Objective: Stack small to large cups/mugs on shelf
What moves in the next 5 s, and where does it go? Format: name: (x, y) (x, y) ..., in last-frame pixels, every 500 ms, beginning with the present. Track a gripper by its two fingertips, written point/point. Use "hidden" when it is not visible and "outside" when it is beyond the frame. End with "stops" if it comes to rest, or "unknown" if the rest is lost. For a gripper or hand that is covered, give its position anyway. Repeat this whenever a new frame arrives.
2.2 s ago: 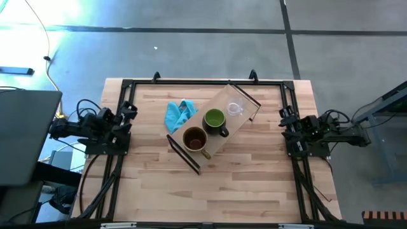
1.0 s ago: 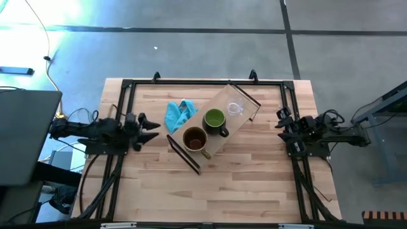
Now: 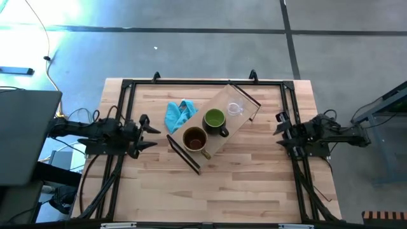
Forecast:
robot's left gripper: (161, 134)/(158, 144) (155, 134)/(151, 145) (154, 125)/(151, 136) (154, 127)/(150, 138) (159, 130)/(156, 140) (160, 133)/(158, 144) (162, 131)/(160, 141) (162, 131)/(160, 141) (161, 135)/(158, 145) stops
robot's right gripper: (276, 140)/(273, 134) (279, 143)/(276, 136) (279, 143)/(276, 136) (279, 143)/(276, 136) (280, 142)/(277, 136) (283, 142)/(279, 135) (286, 141)/(282, 134) (284, 141)/(281, 134) (282, 142)/(279, 135) (273, 148)/(270, 141) (264, 147)/(262, 141)

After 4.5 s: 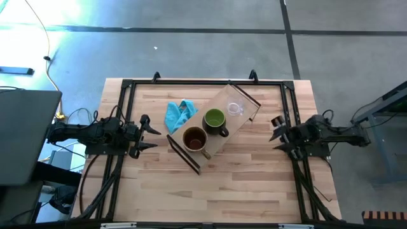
robot's right gripper: (273, 148)/(270, 142) (265, 146)/(262, 140) (261, 147)/(258, 142) (258, 142)/(256, 137) stops

